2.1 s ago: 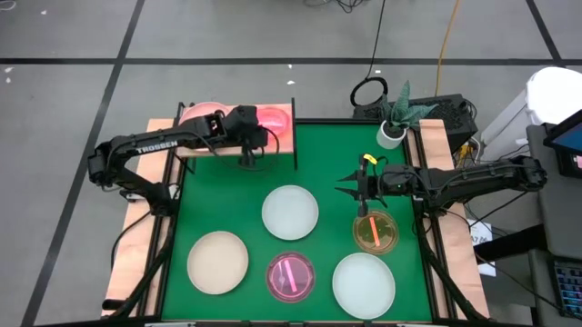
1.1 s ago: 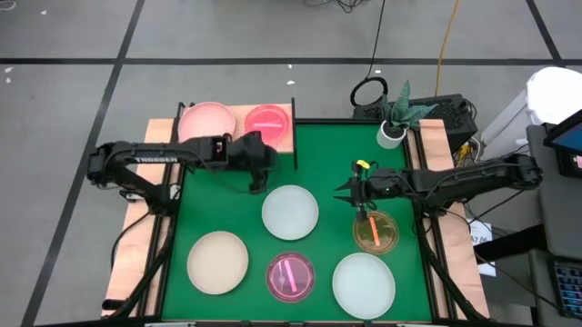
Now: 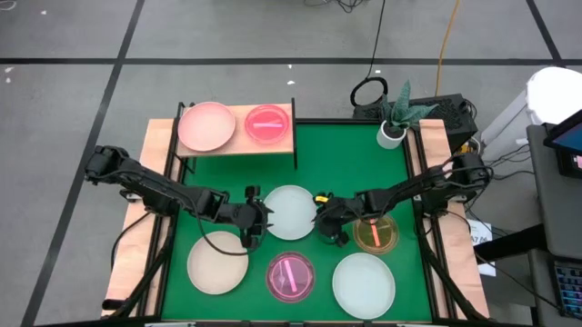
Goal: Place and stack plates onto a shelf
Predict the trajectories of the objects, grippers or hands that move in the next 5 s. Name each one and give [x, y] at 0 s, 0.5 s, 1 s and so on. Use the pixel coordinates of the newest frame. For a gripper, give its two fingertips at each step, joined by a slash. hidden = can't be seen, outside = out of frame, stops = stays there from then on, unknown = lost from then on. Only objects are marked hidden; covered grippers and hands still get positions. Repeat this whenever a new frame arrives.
pale blue plate: [290, 213] [293, 207] [296, 201] [297, 204] [296, 206] [292, 202] [289, 201] [284, 196] [262, 167] [231, 129] [214, 119]
robot's left gripper: [273, 213]/[273, 225] [273, 213]/[272, 225] [277, 216]/[276, 228] [278, 221]/[275, 232] [276, 215]/[273, 224] [276, 221]/[276, 221] [272, 223]/[272, 224] [266, 222]/[266, 222] [255, 196]/[255, 196] [228, 156]/[228, 157] [211, 139]/[211, 140]
robot's right gripper: [312, 229]/[309, 222] [310, 223]/[309, 222] [308, 224]/[308, 224] [309, 227]/[309, 227] [311, 229]/[311, 229] [310, 226]/[308, 223] [317, 221]/[314, 212] [330, 210]/[328, 201] stops

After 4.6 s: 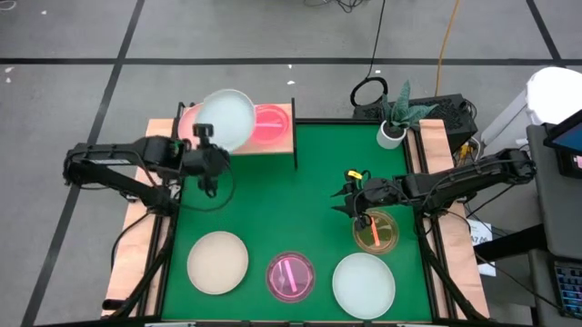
pale blue plate: [225, 121] [211, 119] [205, 119] [207, 125] stops
robot's left gripper: [224, 150]/[224, 151] [209, 139]/[210, 140] [212, 147]/[212, 148] [211, 146]/[212, 148] [209, 147]/[210, 150] [205, 139]/[213, 153] [226, 166]/[233, 182] [246, 187]/[249, 204] [256, 196]/[259, 214] [263, 209]/[266, 227] [265, 213]/[267, 231]
robot's right gripper: [330, 207]/[329, 198] [330, 207]/[329, 198] [330, 207]/[329, 198] [330, 207]/[329, 198] [330, 207]/[328, 198] [330, 207]/[328, 198] [331, 207]/[330, 197] [350, 232]/[348, 223] [375, 245]/[373, 236] [387, 260]/[384, 251] [390, 256]/[387, 249]

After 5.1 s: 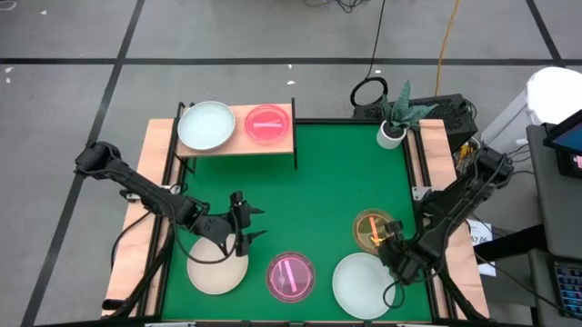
translucent orange plate: [375, 232] [379, 225] [373, 217] [352, 203] [332, 179] [314, 153] [296, 129] [270, 114] [261, 113] [263, 116] [265, 119]
robot's left gripper: [265, 212]/[267, 231] [265, 212]/[267, 231] [265, 212]/[267, 231] [263, 215]/[265, 234] [262, 218]/[264, 236] [262, 218]/[264, 237] [262, 212]/[263, 230] [258, 204]/[261, 221] stops
robot's right gripper: [390, 253]/[388, 247] [388, 246]/[388, 246] [380, 237]/[380, 237] [359, 220]/[359, 220] [340, 202]/[340, 202] [318, 179]/[318, 179] [309, 150]/[309, 149] [282, 134]/[282, 134] [271, 130]/[271, 130] [272, 133]/[272, 133] [276, 138]/[276, 138]

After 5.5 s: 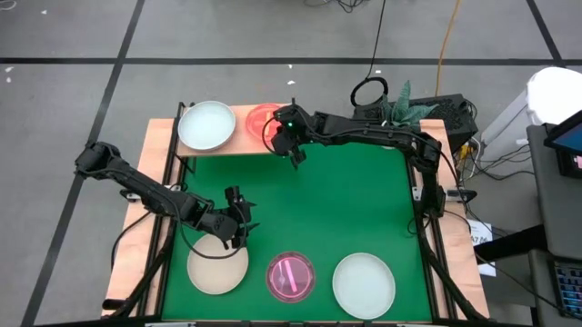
beige plate: [217, 263] [217, 263] [217, 263] [217, 263] [217, 263] [217, 263] [217, 263] [217, 260] [220, 249] [225, 233] [235, 211]
robot's left gripper: [257, 206]/[259, 224] [257, 206]/[259, 224] [255, 214]/[257, 232] [248, 227]/[250, 245] [237, 255]/[238, 273] [235, 275]/[234, 294] [230, 283]/[231, 302] [225, 285]/[227, 293] [221, 281]/[221, 282] [221, 267]/[221, 268] [234, 243]/[234, 244]
robot's right gripper: [274, 138]/[274, 136] [274, 134]/[273, 127] [296, 159]/[295, 152] [315, 199]/[314, 192] [322, 219]/[321, 212] stops

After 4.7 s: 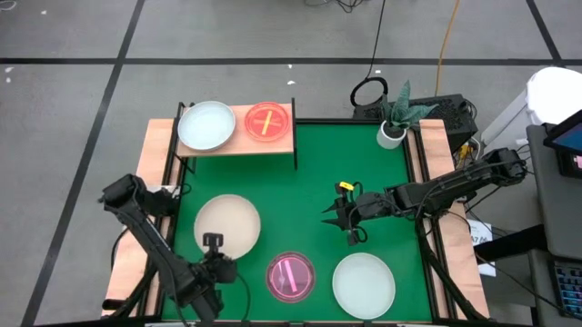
beige plate: [227, 227] [236, 196] [230, 150] [215, 124] [206, 114] [207, 119] stops
robot's left gripper: [227, 258]/[227, 258] [237, 229]/[237, 230] [233, 182]/[233, 183] [221, 144]/[221, 146] [213, 138]/[213, 139] [213, 141]/[214, 143] [216, 141]/[217, 142] [217, 144]/[218, 145] [214, 139]/[217, 145] [207, 134]/[216, 150] [229, 173]/[233, 191]
robot's right gripper: [321, 219]/[320, 213] [321, 220]/[320, 213] [323, 220]/[321, 213] [323, 220]/[321, 214] [323, 224]/[322, 218] [323, 224]/[322, 217] [323, 224]/[322, 217] [323, 224]/[322, 217] [323, 224]/[322, 217] [324, 224]/[322, 218] [328, 233]/[327, 227]

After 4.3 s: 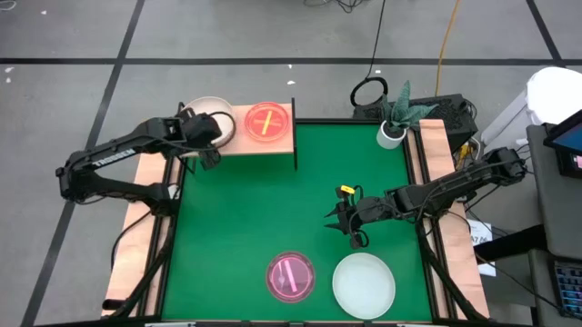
translucent pink plate: [290, 277] [290, 277] [290, 277] [290, 277] [290, 277] [290, 277] [290, 277] [289, 274] [287, 251] [286, 218] [278, 170]
robot's left gripper: [207, 129]/[215, 143] [217, 156]/[223, 172] [241, 192]/[244, 210] [254, 207]/[255, 225] [254, 211]/[255, 230] stops
robot's right gripper: [324, 224]/[322, 218] [324, 226]/[322, 219] [334, 246]/[332, 239] [331, 259]/[329, 252] [316, 282]/[312, 276] [316, 286]/[309, 281] [314, 283]/[309, 280] [310, 281]/[309, 281] [306, 267]/[306, 267] [306, 235]/[306, 235] [292, 189]/[292, 189]

